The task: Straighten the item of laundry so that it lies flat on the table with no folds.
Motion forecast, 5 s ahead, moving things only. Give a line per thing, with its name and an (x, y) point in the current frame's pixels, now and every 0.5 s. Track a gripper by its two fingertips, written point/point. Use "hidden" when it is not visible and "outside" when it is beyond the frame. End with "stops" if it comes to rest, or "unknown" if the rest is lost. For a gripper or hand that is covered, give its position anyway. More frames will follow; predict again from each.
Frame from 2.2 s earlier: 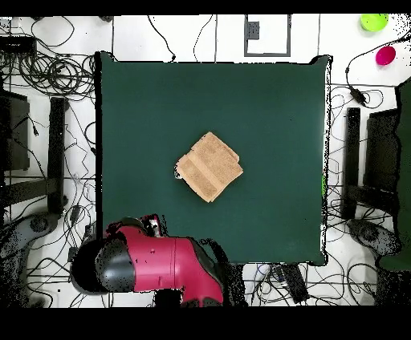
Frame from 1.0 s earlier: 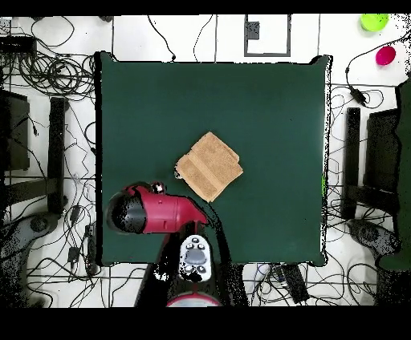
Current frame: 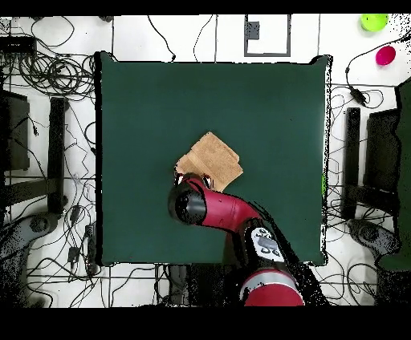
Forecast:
gripper: (191, 174)/(203, 175) (190, 177)/(202, 177) (191, 178)/(203, 177) (197, 179)/(210, 179) (208, 186)/(221, 186) (205, 187)/(218, 186) (199, 193)/(212, 191) (200, 200)/(212, 198) (200, 209)/(212, 207) (201, 212)/(213, 211) (201, 212)/(213, 211)

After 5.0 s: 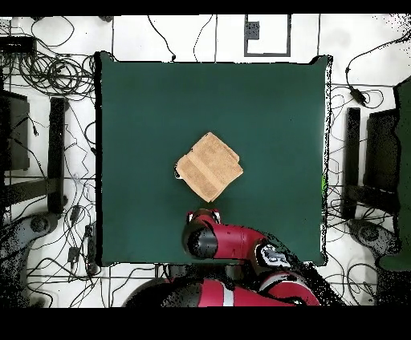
gripper: (201, 212)/(213, 211) (201, 212)/(213, 211) (201, 212)/(213, 211) (201, 211)/(213, 211) (201, 211)/(213, 211) (201, 211)/(213, 211) (201, 211)/(213, 211) (201, 211)/(213, 211) (201, 210)/(213, 210) (203, 207)/(215, 206) (206, 205)/(219, 204)

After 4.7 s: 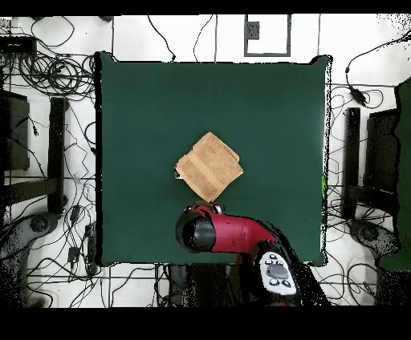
gripper: (202, 207)/(215, 207) (214, 206)/(227, 206) (221, 209)/(234, 209) (218, 215)/(230, 215) (216, 233)/(228, 233) (210, 227)/(223, 227) (207, 208)/(220, 208) (208, 196)/(220, 196) (208, 195)/(220, 195) (208, 195)/(220, 196) (211, 188)/(223, 190)

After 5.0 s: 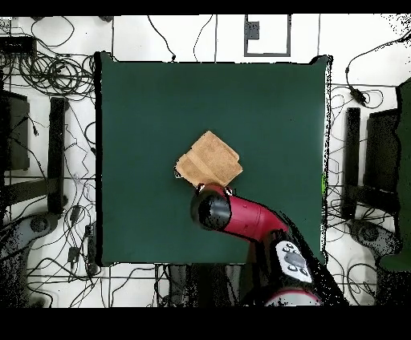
gripper: (212, 187)/(224, 188) (218, 177)/(230, 180) (220, 172)/(232, 175) (220, 169)/(232, 172) (221, 166)/(233, 169) (221, 165)/(233, 168) (221, 165)/(233, 168) (223, 163)/(234, 166) stops

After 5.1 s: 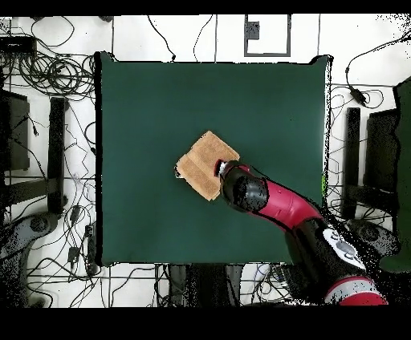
gripper: (224, 162)/(235, 165) (217, 165)/(228, 167) (217, 163)/(228, 165) (220, 163)/(232, 165) (231, 154)/(243, 156) (238, 143)/(250, 145) (230, 146)/(242, 148) (226, 148)/(238, 149) (226, 148)/(237, 149) (222, 147)/(233, 147) (213, 142)/(225, 142)

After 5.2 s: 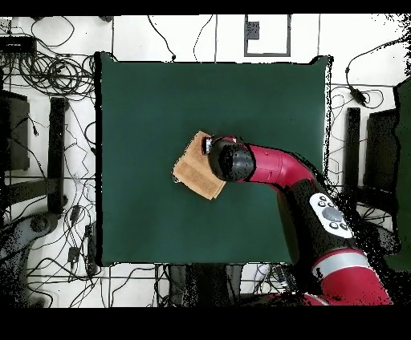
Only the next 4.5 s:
gripper: (211, 138)/(223, 138) (209, 137)/(222, 137) (206, 141)/(218, 141) (199, 147)/(211, 147) (197, 145)/(209, 144) (197, 144)/(209, 144) (199, 142)/(211, 142) (205, 143)/(217, 143) (202, 143)/(214, 142) (201, 142)/(213, 141)

